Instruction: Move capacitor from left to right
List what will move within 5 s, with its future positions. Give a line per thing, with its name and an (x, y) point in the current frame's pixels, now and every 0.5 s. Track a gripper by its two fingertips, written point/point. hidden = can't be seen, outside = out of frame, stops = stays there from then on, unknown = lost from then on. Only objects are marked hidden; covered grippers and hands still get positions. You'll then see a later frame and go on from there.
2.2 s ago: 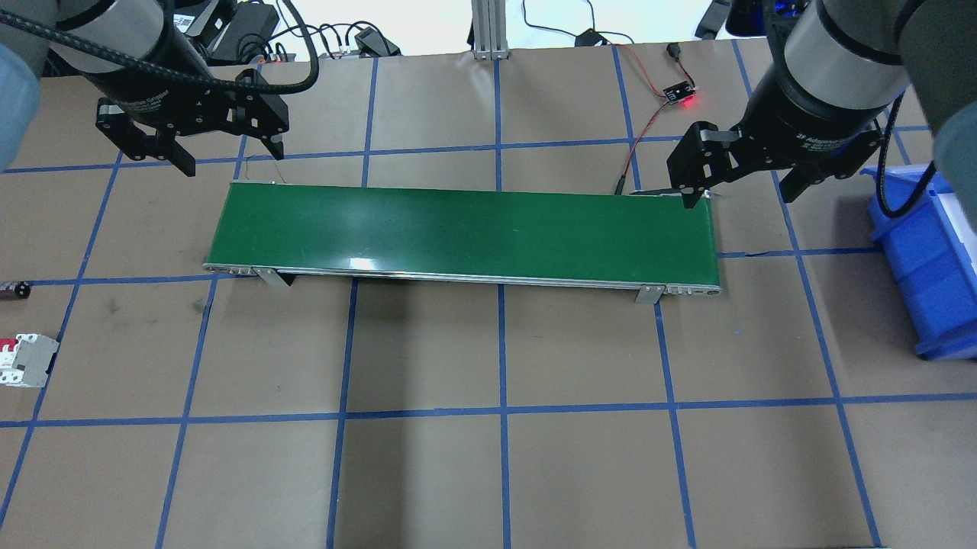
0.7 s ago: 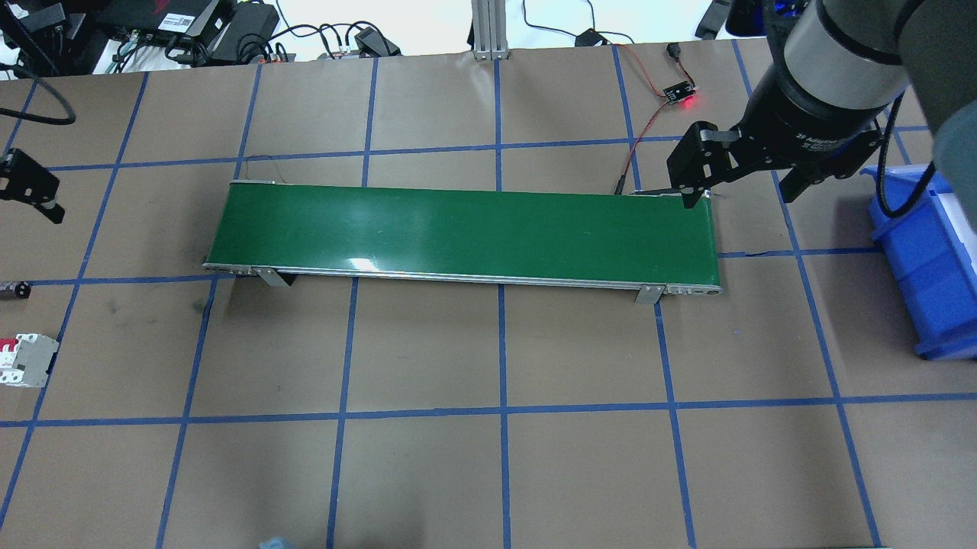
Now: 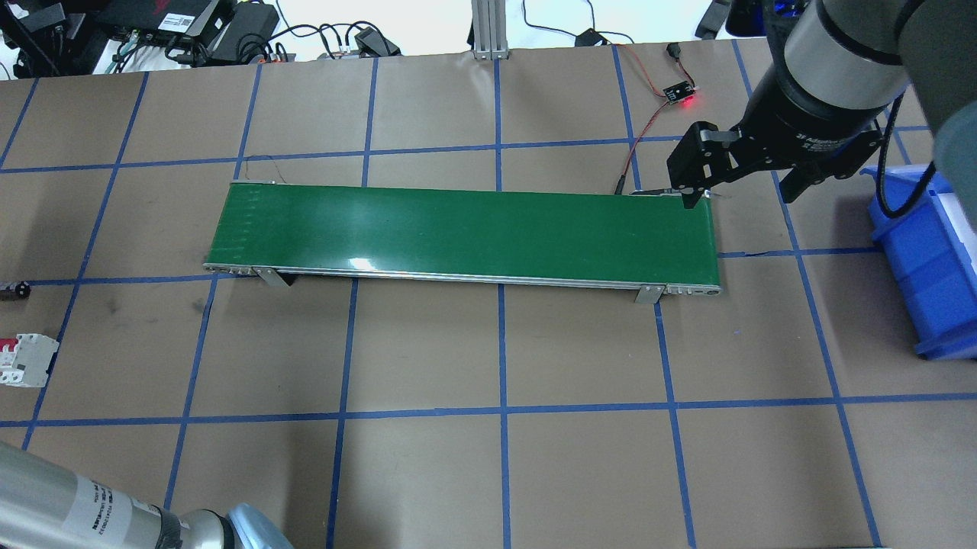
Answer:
dark cylindrical capacitor: (12, 290) (12, 290) (12, 290) (12, 290) (12, 290) (12, 290) (12, 290) (12, 290) (11, 291) (4, 293) (10, 253)
robot's left gripper: outside outside outside outside/(12, 261) outside/(23, 268) outside/(32, 274) outside/(36, 276) outside/(37, 278) (1, 283)/(35, 282) outside/(26, 289) outside

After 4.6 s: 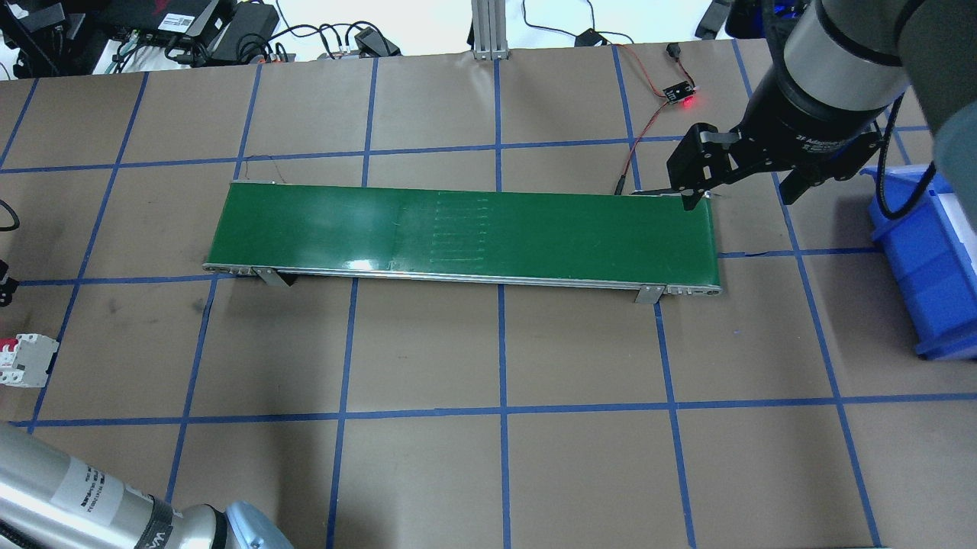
dark cylindrical capacitor: (2, 294) (14, 236) (89, 192) (192, 181) (234, 186) (240, 188) (247, 191) (253, 200) (242, 216) (241, 228) (289, 233)
robot's left gripper: outside/(16, 289) outside (73, 179)/(108, 177) (186, 176)/(221, 168) (226, 193)/(257, 175) (235, 192)/(257, 168) (229, 203)/(245, 176) (240, 217)/(253, 190) (232, 232)/(246, 206) (199, 244)/(224, 206) (208, 238)/(232, 193)

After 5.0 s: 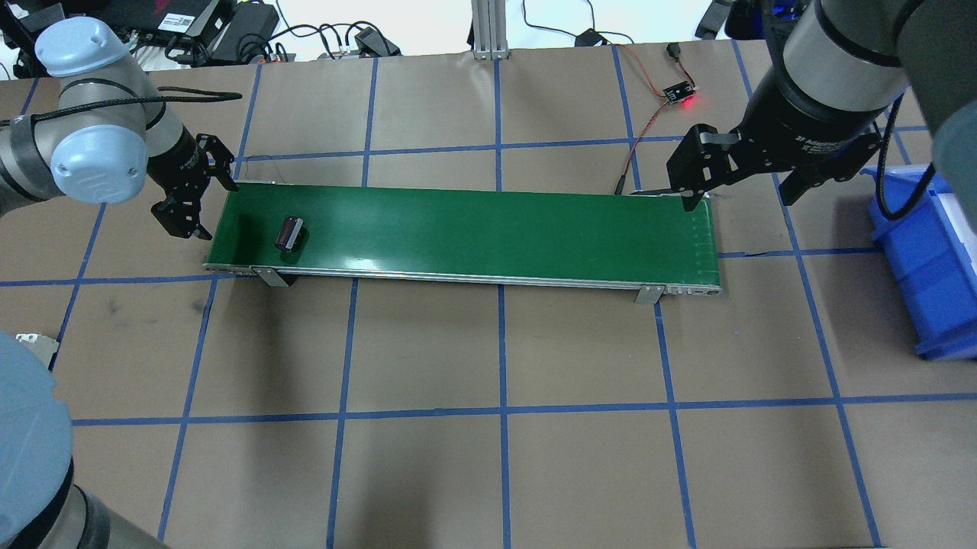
dark cylindrical capacitor: (290, 233) (305, 233) (321, 232) (339, 233) (370, 235) (400, 236) (430, 237) (451, 238) (481, 239) (513, 240) (540, 241)
robot's left gripper: (208, 237)/(232, 193) (203, 226)/(230, 179) (209, 196)/(254, 149) (203, 185)/(265, 155) (191, 188)/(259, 166) (177, 176)/(249, 160) (158, 177)/(236, 162) (169, 179)/(245, 163) (186, 180)/(262, 166) (230, 182)/(306, 173) (240, 184)/(316, 176)
robot's right gripper: (689, 202)/(781, 196) (678, 213)/(764, 207) (644, 236)/(716, 232) (634, 232)/(698, 230) (624, 229)/(684, 236) (625, 225)/(684, 235) (622, 219)/(679, 228) (611, 226)/(666, 232) (611, 225)/(666, 232) (609, 216)/(664, 228) (609, 215)/(664, 227)

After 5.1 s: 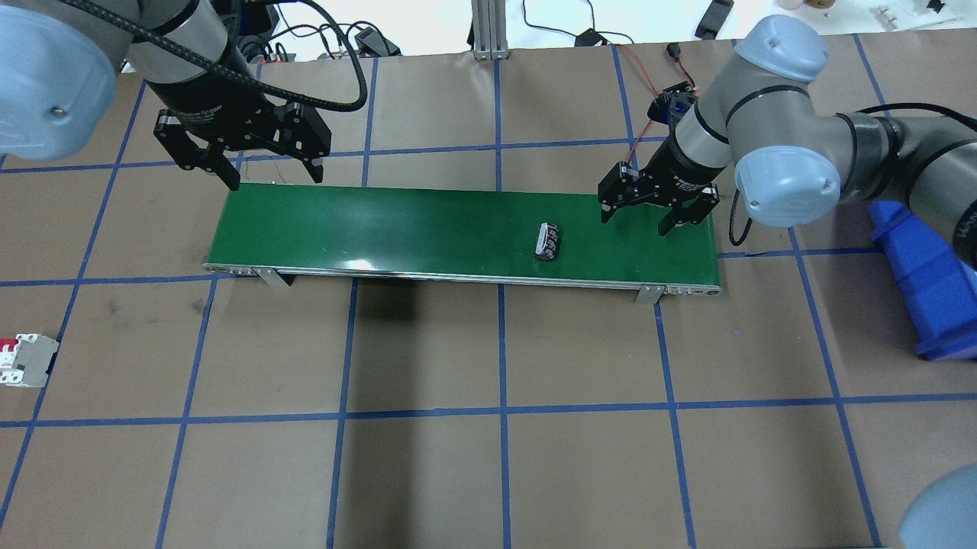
dark cylindrical capacitor: (548, 241) (575, 243) (603, 244) (630, 243) (665, 221) (759, 208) (957, 197) hidden hidden (972, 249) (972, 249)
robot's right gripper: (609, 216)/(663, 227) (598, 217)/(653, 228) (591, 221)/(643, 230) (610, 240)/(646, 243) (646, 230)/(668, 229) (751, 187)/(774, 182) (956, 195)/outside outside outside outside (864, 203)/(932, 180)

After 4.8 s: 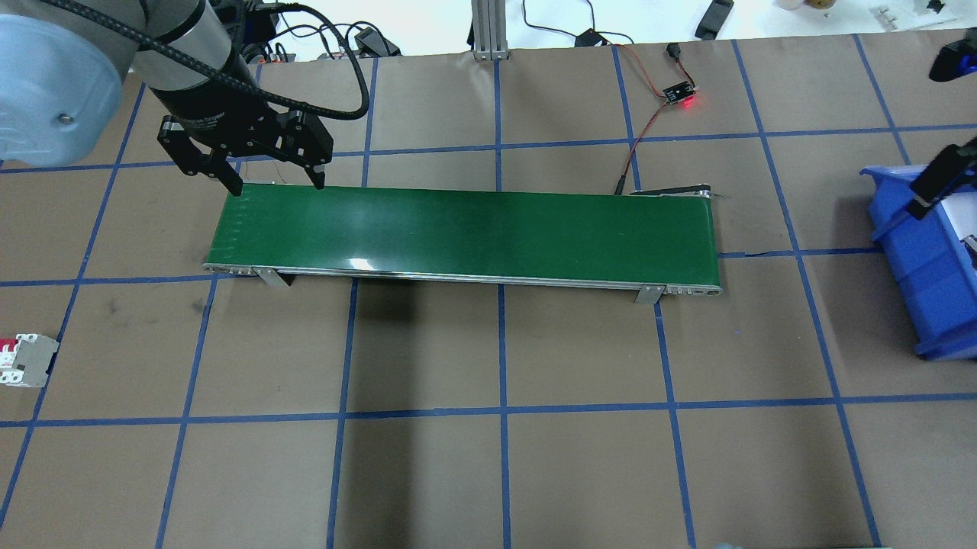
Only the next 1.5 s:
robot's right gripper: (932, 209)/outside (775, 204)/(851, 185) (691, 229)/(773, 214) (683, 232)/(766, 218)

